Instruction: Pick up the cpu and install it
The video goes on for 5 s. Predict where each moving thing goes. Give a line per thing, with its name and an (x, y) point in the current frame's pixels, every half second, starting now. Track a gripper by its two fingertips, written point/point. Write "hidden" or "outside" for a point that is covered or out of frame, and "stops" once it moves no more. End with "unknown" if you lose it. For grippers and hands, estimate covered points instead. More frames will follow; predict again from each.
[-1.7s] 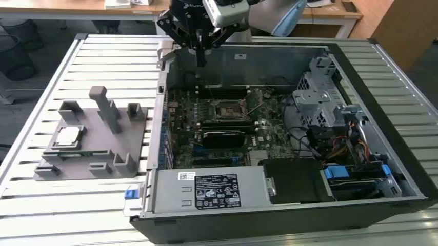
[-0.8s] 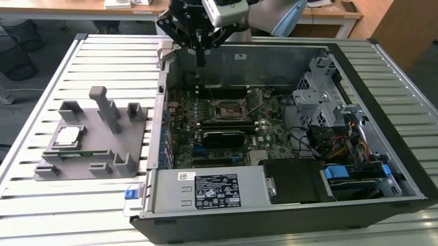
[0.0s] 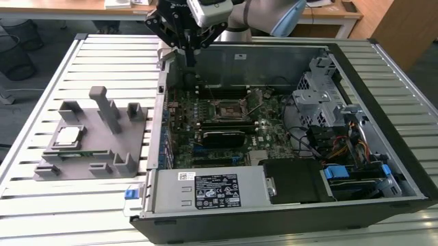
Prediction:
gripper: (192, 67)/(192, 67) (186, 68)/(186, 68) (180, 68)/(180, 68) (174, 68)/(174, 68) (169, 68)/(168, 68) (163, 68)/(162, 68) (155, 68)/(155, 68) (145, 68)/(145, 68) (134, 68)/(134, 68) (124, 69)/(124, 69) (114, 69)/(113, 69)

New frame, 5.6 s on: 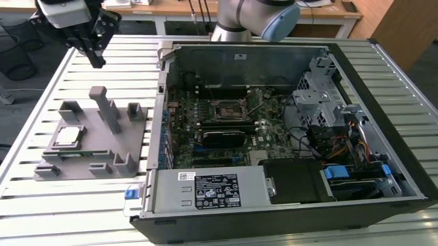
gripper: (102, 69)/(101, 69) (91, 69)/(91, 69) (81, 69)/(81, 69) (71, 70)/(71, 70) (61, 70)/(60, 70) (50, 70)/(49, 70) (40, 70)/(40, 70) (31, 70)/(30, 70) (24, 71)/(24, 71) (24, 72)/(23, 72) (25, 74)/(25, 74)

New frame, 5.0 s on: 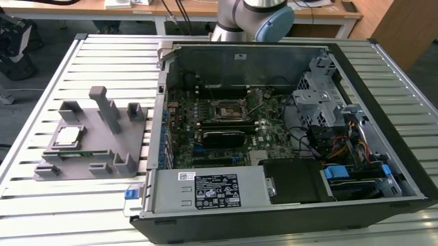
gripper: (25, 74)/(25, 74) (27, 78)/(27, 78) (30, 83)/(30, 83) (35, 87)/(29, 87) (42, 91)/(25, 91) (50, 93)/(20, 95) (54, 95)/(18, 98) (57, 99)/(21, 101) (58, 102)/(23, 104) (59, 105)/(25, 107) (61, 108)/(27, 110)

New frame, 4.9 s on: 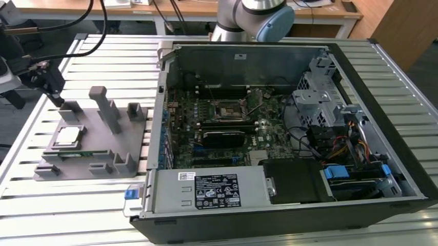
gripper: (61, 107)/(27, 109) (63, 110)/(29, 112) (65, 113)/(31, 115) (66, 116)/(34, 118) (68, 119)/(36, 120) (70, 121)/(39, 123) (72, 124)/(41, 125) (73, 125)/(42, 127) (74, 127)/(44, 129) (75, 128)/(45, 130) (77, 130)/(47, 131)

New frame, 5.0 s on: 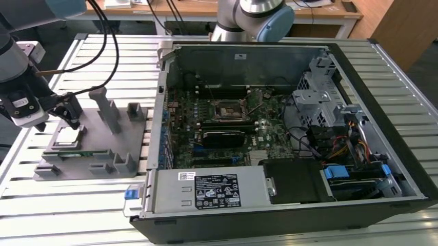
gripper: (77, 130)/(47, 131) (78, 131)/(48, 133) (79, 133)/(49, 135) (80, 134)/(50, 136) (81, 136)/(52, 137) (82, 137)/(54, 138) (83, 138)/(54, 139) (82, 139)/(56, 139) stops

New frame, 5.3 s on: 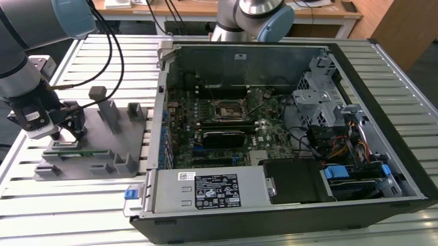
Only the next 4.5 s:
silver square CPU: (68, 135) (66, 134) (64, 131) (62, 129) (59, 126) (57, 123) (55, 120) (51, 117) (49, 114) (48, 113)
gripper: (80, 139)/(60, 140) (79, 139)/(60, 139) (77, 136)/(58, 137) (75, 133)/(55, 134) (73, 130)/(53, 131) (71, 128)/(50, 128) (68, 124)/(47, 125) (66, 121)/(44, 122) (64, 119)/(42, 120) (63, 117)/(41, 118)

